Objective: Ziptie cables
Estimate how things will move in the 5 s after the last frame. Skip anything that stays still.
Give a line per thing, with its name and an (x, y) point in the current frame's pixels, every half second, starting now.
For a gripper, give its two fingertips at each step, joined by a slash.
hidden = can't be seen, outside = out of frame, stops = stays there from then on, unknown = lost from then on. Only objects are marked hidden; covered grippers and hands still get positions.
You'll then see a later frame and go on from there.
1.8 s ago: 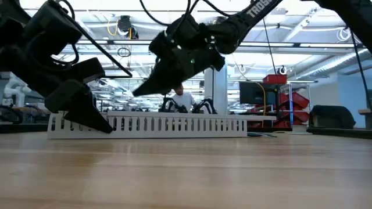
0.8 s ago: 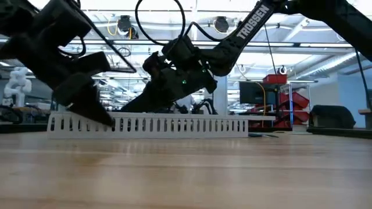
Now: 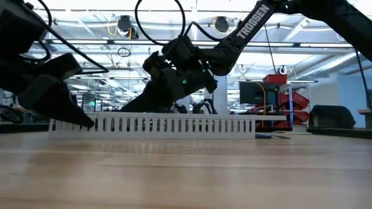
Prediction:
white slotted cable duct: (152, 127) (152, 127) (147, 126) (141, 126) (141, 126) (142, 126) (143, 126) (144, 126) stops
white cable duct cover: (192, 116) (191, 116) (185, 116) (179, 116) (174, 115) (167, 115) stops
bundle of colored cables: (266, 136) (267, 136) (257, 136) (247, 134) (247, 134) (248, 134) (248, 134) (248, 134) (246, 134) stops
left gripper: (92, 126)/(95, 122) (91, 126)/(94, 122) (93, 127)/(95, 123) (94, 130)/(96, 125) (92, 132)/(95, 126) (90, 132)/(92, 126) (84, 132)/(87, 126) (78, 133)/(82, 126) (78, 134)/(81, 127) stops
right gripper: (120, 110)/(122, 112) (115, 110)/(117, 112) (111, 105)/(114, 107) (114, 103)/(116, 105) (111, 109)/(113, 111) (95, 109)/(98, 110) (96, 109)/(99, 110) (98, 109)/(100, 110) (102, 101)/(104, 102) (108, 87)/(110, 89) (98, 102)/(101, 104)

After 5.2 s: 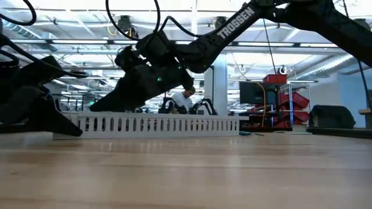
white slotted cable duct: (146, 125) (147, 125) (148, 125) (149, 125) (153, 125) stops
white cable duct cover: (163, 115) (163, 115) (152, 115) (151, 114) (154, 114) stops
bundle of colored cables: (245, 134) (245, 134) (245, 134) (247, 134) (250, 134) (253, 134) stops
left gripper: (80, 135)/(81, 127) (82, 135)/(82, 127) (82, 135)/(83, 128) (85, 135)/(86, 128) (87, 134)/(89, 126) (95, 115)/(100, 108) (102, 59)/(106, 49) (108, 39)/(110, 27) (110, 58)/(108, 45) (101, 58)/(97, 42) (88, 60)/(83, 44)
right gripper: (90, 108)/(92, 110) (103, 92)/(105, 93) (101, 104)/(103, 107) (100, 108)/(103, 110) (107, 107)/(110, 109) (131, 84)/(134, 86) (187, 47)/(189, 49) (242, 31)/(243, 35) (275, 41)/(273, 46) (280, 41)/(278, 47) (289, 41)/(286, 47)

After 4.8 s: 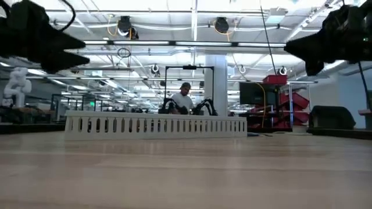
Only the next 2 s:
right gripper: (286, 44)/(284, 49) (292, 36)/(288, 44) (295, 36)/(290, 44) (297, 36)/(292, 44) (299, 35)/(294, 45)

